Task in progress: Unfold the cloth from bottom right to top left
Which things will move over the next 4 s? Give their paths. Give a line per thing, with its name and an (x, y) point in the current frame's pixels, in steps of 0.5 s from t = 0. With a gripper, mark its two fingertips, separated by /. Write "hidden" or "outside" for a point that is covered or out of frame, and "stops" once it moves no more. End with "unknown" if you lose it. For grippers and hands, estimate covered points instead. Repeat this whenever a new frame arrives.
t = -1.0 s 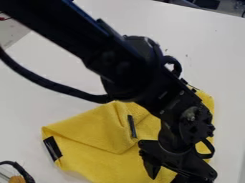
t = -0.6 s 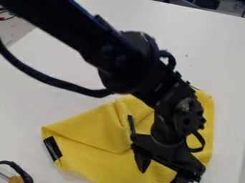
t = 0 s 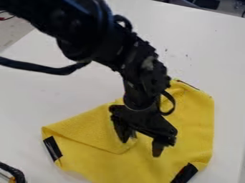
yellow cloth with black taped corners: (134, 138) (133, 134) (136, 130) (138, 132) (139, 132) (136, 129) (131, 124) (114, 112) (108, 109)
black robot gripper: (124, 143)/(156, 156) (113, 137)/(140, 149) (115, 131)/(140, 143) (122, 136)/(133, 140) (124, 138)/(131, 140) (103, 113)/(109, 116) (75, 84)/(80, 87) (71, 76)/(75, 78) (67, 73)/(73, 76)

